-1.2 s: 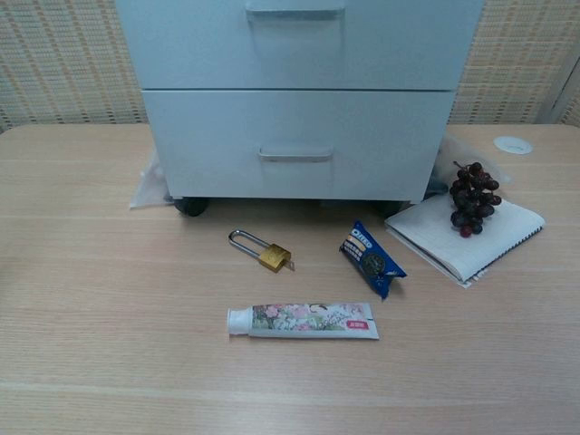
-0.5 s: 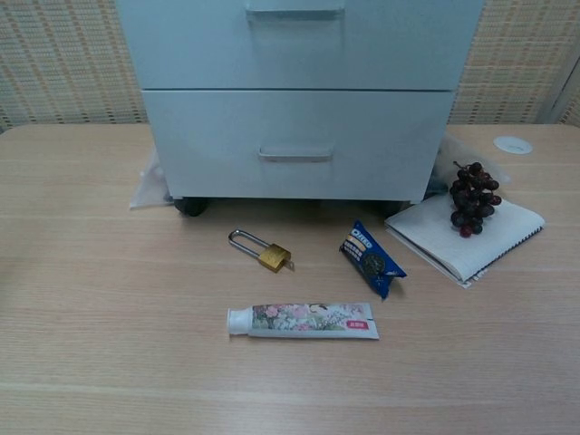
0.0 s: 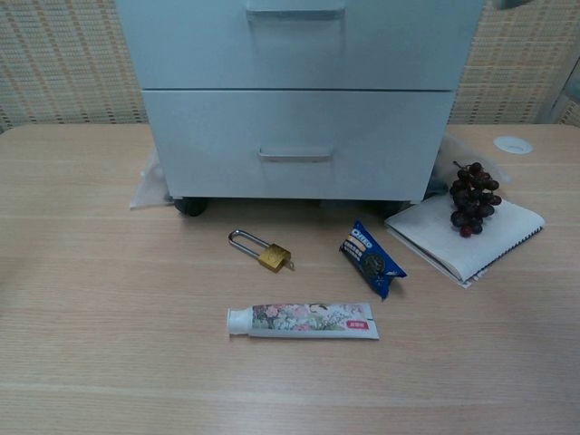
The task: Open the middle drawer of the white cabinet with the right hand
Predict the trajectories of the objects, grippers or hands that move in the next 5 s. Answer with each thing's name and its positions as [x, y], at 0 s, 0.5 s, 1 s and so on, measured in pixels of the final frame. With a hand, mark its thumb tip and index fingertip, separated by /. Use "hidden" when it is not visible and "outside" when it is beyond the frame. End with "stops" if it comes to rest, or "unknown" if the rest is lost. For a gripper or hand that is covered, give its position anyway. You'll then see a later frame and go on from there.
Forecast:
white drawer with handle: [298, 38] [298, 38] [298, 38] [298, 40] [297, 45] [296, 53] [295, 60] [293, 66] [292, 73] stops
black five-fingered robot hand: [566, 88]/[496, 5] [435, 43]/[391, 0] [380, 40]/[338, 8] [361, 46]/[326, 11] [358, 58]/[322, 18] [360, 67]/[319, 29] [361, 73]/[313, 37] [366, 84]/[309, 48] [372, 96]/[306, 60] [384, 46]/[297, 3] outside

